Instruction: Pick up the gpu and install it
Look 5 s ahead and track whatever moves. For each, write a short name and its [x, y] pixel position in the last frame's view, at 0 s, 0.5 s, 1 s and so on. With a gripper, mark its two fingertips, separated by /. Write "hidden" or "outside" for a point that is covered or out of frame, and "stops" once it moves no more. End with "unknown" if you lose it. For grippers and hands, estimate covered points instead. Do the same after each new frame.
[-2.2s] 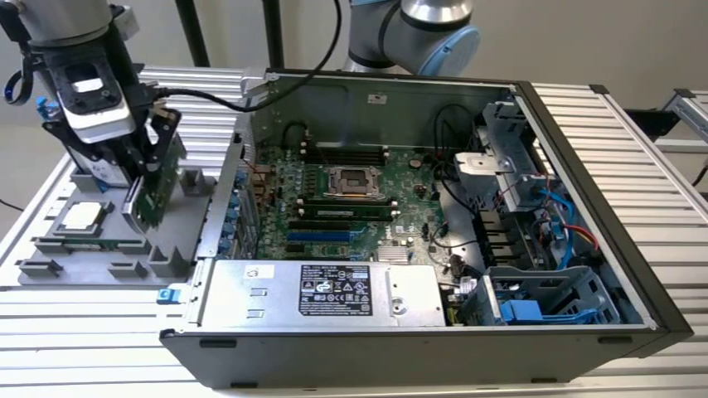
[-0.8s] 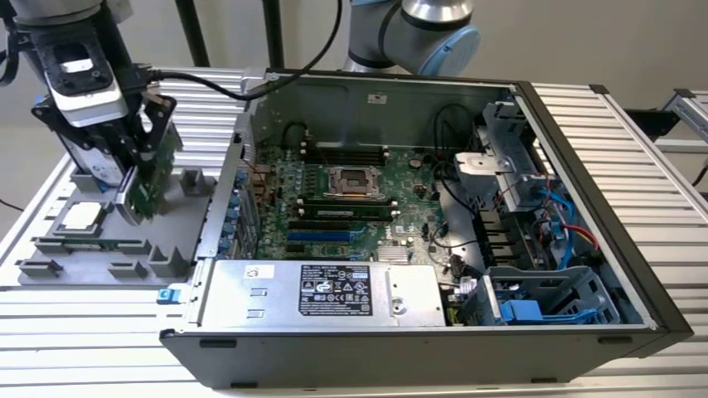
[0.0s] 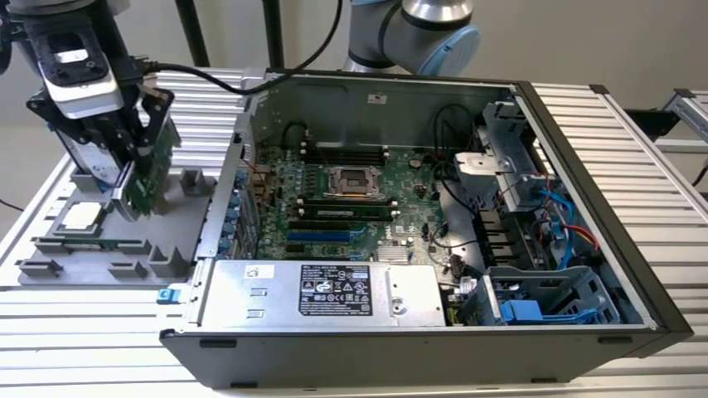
green graphics card: [146, 171] [144, 168] [142, 165] [141, 163] [139, 160] [138, 158] [137, 155] [136, 153] [135, 151] stops
gripper: [137, 170]/[137, 170] [135, 167]/[135, 167] [133, 164]/[133, 164] [132, 161]/[132, 161] [130, 159]/[130, 159] [129, 156]/[129, 156] [128, 155]/[128, 155] [127, 153]/[127, 153] [126, 150]/[126, 150] stops

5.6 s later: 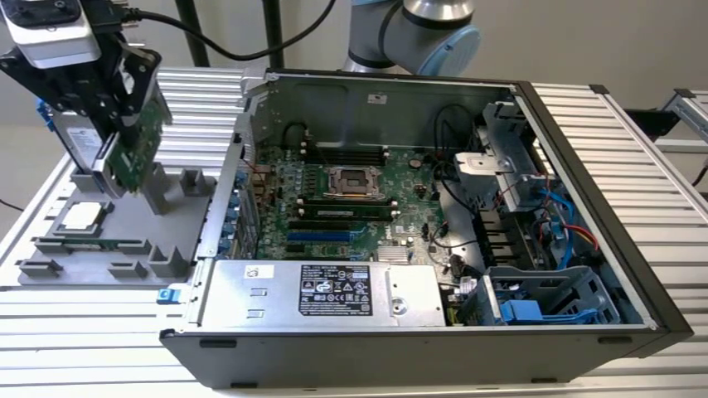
green graphics card: [132, 144] [130, 141] [130, 139] [128, 137] [127, 134] [126, 132] [125, 130] [124, 128] [123, 126] stops
gripper: [122, 143]/[122, 143] [121, 140]/[121, 140] [119, 137]/[119, 137] [118, 135]/[118, 135] [117, 133]/[117, 133] [116, 130]/[116, 130] [115, 128]/[115, 128] [114, 126]/[114, 126] [113, 125]/[113, 125] stops

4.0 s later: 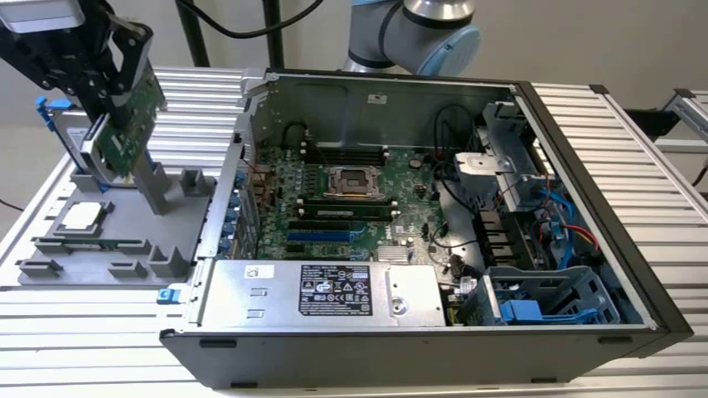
green graphics card: [123, 126] [122, 124] [121, 122] [121, 121] [120, 119] [119, 117] [118, 116] [117, 114] [116, 112] stops
gripper: [113, 125]/[113, 125] [112, 123]/[112, 123] [111, 121]/[111, 121] [110, 120]/[110, 120] [110, 119]/[110, 119] [109, 118]/[109, 118] [109, 116]/[109, 116] [108, 115]/[108, 115] [107, 113]/[107, 113] stops

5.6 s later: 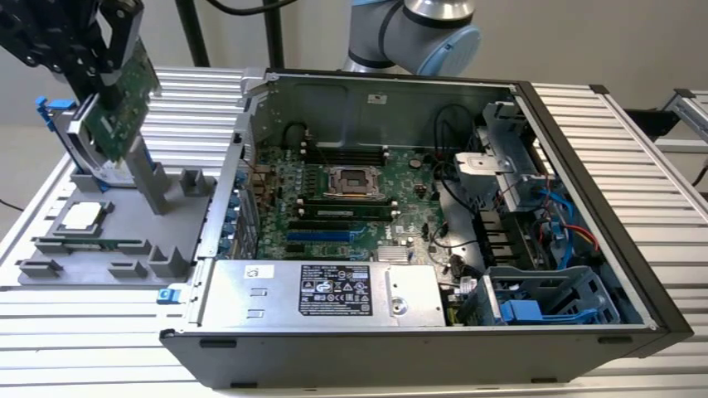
green graphics card: [113, 106] [112, 104] [111, 102] [110, 100] [111, 99] [113, 99] [115, 99] [118, 99] [120, 100] [125, 100] [130, 100]
gripper: [103, 106]/[103, 106] [102, 104]/[102, 104] [101, 102]/[101, 102] [100, 100]/[100, 100] [99, 98]/[99, 98] [99, 98]/[99, 98] [101, 98]/[101, 98] [106, 98]/[106, 98] [112, 98]/[112, 98] [117, 98]/[117, 98] [122, 98]/[122, 98]

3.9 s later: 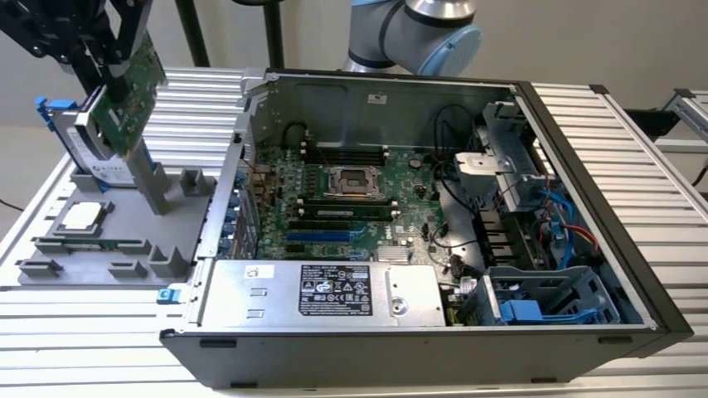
green graphics card: [120, 99] [124, 100] [129, 100] [134, 101] [139, 101] [143, 101] [148, 102] [153, 102] [158, 103] [162, 103] [166, 103]
gripper: [111, 98]/[111, 98] [116, 98]/[116, 98] [121, 98]/[121, 98] [126, 98]/[126, 98] [131, 98]/[131, 98] [136, 99]/[136, 99] [142, 99]/[142, 99] [147, 99]/[147, 99] [152, 99]/[152, 99] [157, 99]/[157, 99] [161, 99]/[161, 99]

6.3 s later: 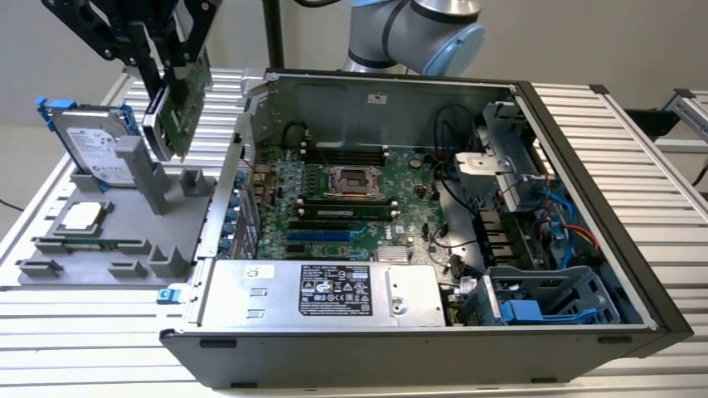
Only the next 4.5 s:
green graphics card: [176, 103] [179, 103] [183, 104] [186, 104] [190, 104] [194, 105] [198, 105] [200, 105] [204, 106] [207, 106]
gripper: [171, 99]/[171, 99] [175, 99]/[175, 99] [178, 100]/[178, 100] [182, 100]/[182, 100] [186, 100]/[186, 100] [190, 100]/[190, 100] [193, 100]/[193, 100] [197, 100]/[197, 100] [202, 100]/[202, 100] [207, 100]/[207, 100]

